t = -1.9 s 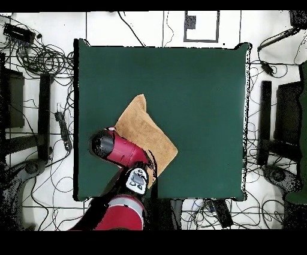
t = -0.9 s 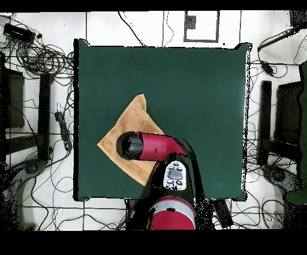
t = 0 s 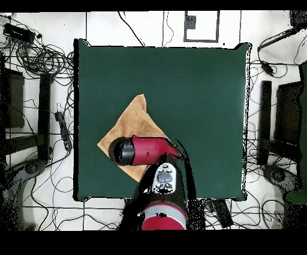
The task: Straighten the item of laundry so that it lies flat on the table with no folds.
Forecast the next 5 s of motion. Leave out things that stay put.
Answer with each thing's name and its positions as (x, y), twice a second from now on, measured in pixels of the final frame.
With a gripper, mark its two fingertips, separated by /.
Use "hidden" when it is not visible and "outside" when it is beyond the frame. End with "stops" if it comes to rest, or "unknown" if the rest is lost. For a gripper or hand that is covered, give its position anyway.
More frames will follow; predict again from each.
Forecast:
gripper: (141, 144)/(147, 152) (188, 146)/(194, 154) (215, 155)/(220, 164) (211, 152)/(217, 159) (194, 153)/(200, 161) (173, 150)/(179, 158) (160, 148)/(167, 156) stops

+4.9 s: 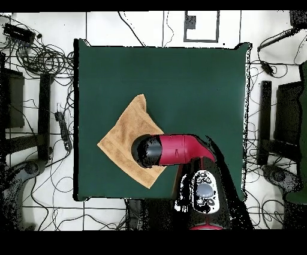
gripper: (162, 150)/(168, 157) (159, 148)/(166, 156) (158, 148)/(165, 155) (158, 146)/(165, 154) (159, 146)/(165, 154) (146, 143)/(151, 151) (126, 141)/(131, 149) (127, 140)/(131, 148) (119, 141)/(122, 149) (104, 137)/(106, 146) (107, 133)/(109, 142)

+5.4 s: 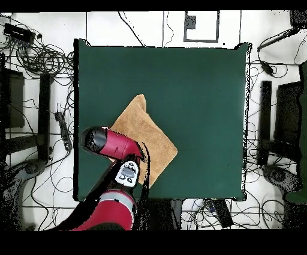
gripper: (109, 136)/(111, 144) (109, 141)/(110, 150) (108, 148)/(108, 148) (108, 148)/(108, 148) (108, 148)/(108, 148) (108, 148)/(108, 148) (108, 146)/(109, 153) (108, 147)/(110, 155) (113, 156)/(113, 165) (116, 155)/(117, 164) (114, 150)/(116, 159)

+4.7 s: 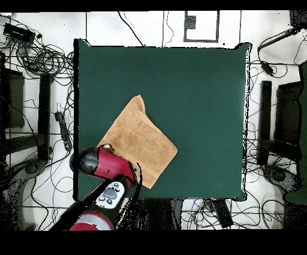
gripper: (114, 151)/(116, 159) (114, 150)/(115, 159) (114, 150)/(114, 150) (114, 150)/(114, 150) (114, 150)/(114, 151) (114, 150)/(114, 151) (111, 141)/(112, 144) (101, 126)/(103, 135) (96, 118)/(98, 128) (92, 126)/(94, 135) (92, 126)/(94, 135)

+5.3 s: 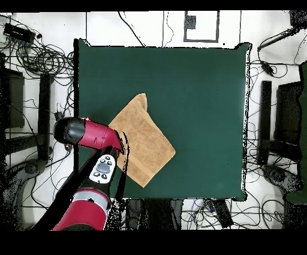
gripper: (91, 126)/(93, 135) (87, 129)/(89, 138) (85, 125)/(87, 135) (89, 125)/(90, 135) (94, 132)/(95, 141) (94, 132)/(95, 141) (94, 133)/(96, 142) (95, 134)/(96, 143) (95, 133)/(96, 142) (95, 131)/(96, 139) (95, 131)/(96, 140)

